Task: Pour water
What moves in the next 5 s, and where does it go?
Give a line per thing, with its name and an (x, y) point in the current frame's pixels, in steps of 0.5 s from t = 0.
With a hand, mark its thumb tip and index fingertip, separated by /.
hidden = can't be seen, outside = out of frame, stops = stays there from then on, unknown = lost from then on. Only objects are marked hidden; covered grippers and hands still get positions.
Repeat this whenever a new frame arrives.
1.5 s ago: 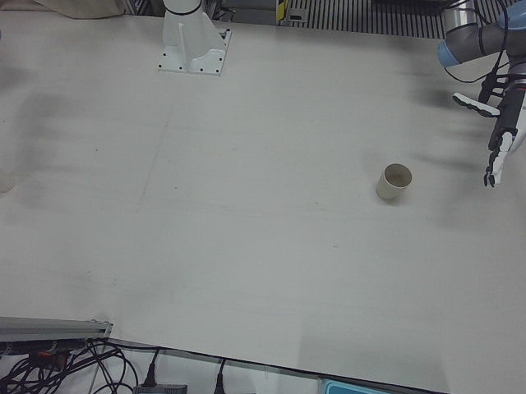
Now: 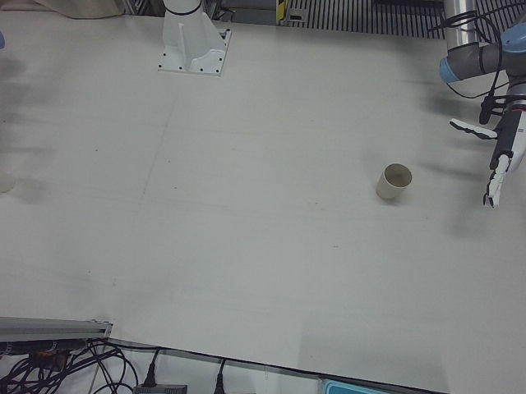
right robot hand: (450, 121)/(491, 202) (442, 130)/(475, 200) (433, 138)/(460, 199) (427, 139)/(447, 197) (420, 139)/(434, 195) (416, 140)/(427, 194) (411, 140)/(420, 195) (397, 140)/(405, 202) (397, 143)/(409, 209) (405, 148)/(423, 214) (398, 151)/(410, 212)

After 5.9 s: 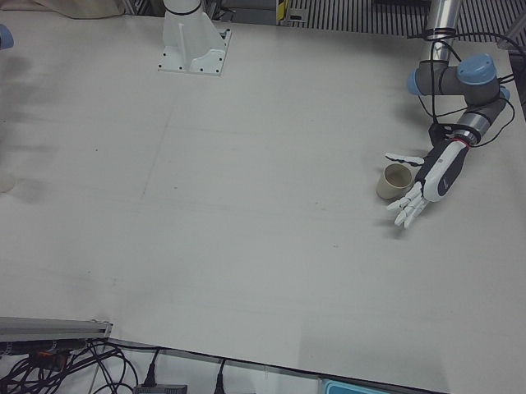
beige cup: (394, 181) (393, 183) (393, 184) (385, 181) (377, 178) (370, 175) (374, 174) (377, 173) (372, 172) (287, 164) (202, 157)
right robot hand: (385, 155)/(387, 209) (383, 157)/(384, 201) (382, 159)/(381, 193) (372, 161)/(372, 188) (361, 163)/(362, 183) (352, 164)/(355, 179) (355, 163)/(358, 177) (359, 161)/(362, 176) (354, 159)/(356, 174) (278, 149)/(269, 166) (202, 139)/(182, 158)

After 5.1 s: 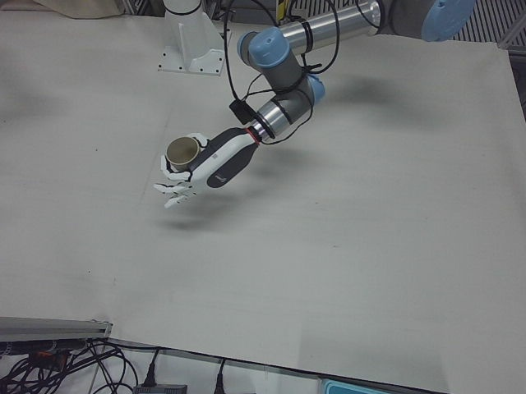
beige cup: (183, 155) (178, 158) (173, 161) (232, 171) (285, 175) (325, 174) (357, 175) (356, 183) (355, 188) (354, 189) (341, 198)
right robot hand: (186, 137)/(163, 157) (181, 140)/(158, 160) (176, 143)/(153, 164) (229, 154)/(214, 174) (278, 158)/(268, 177) (315, 159)/(308, 177) (344, 161)/(341, 178) (345, 168)/(340, 187) (344, 174)/(338, 193) (342, 175)/(337, 194) (358, 156)/(358, 200)

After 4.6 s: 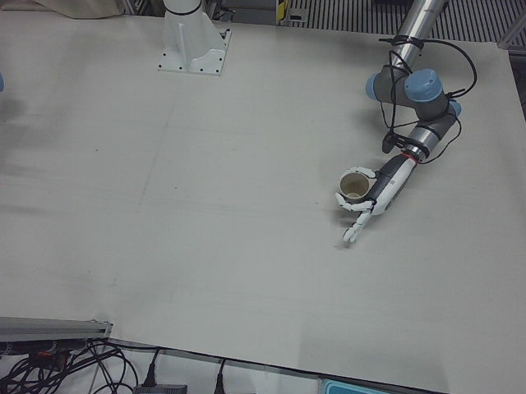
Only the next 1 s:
beige cup: (354, 189) (336, 202) (318, 215)
right robot hand: (342, 176)/(336, 194) (364, 149)/(366, 203) (386, 121)/(397, 213)

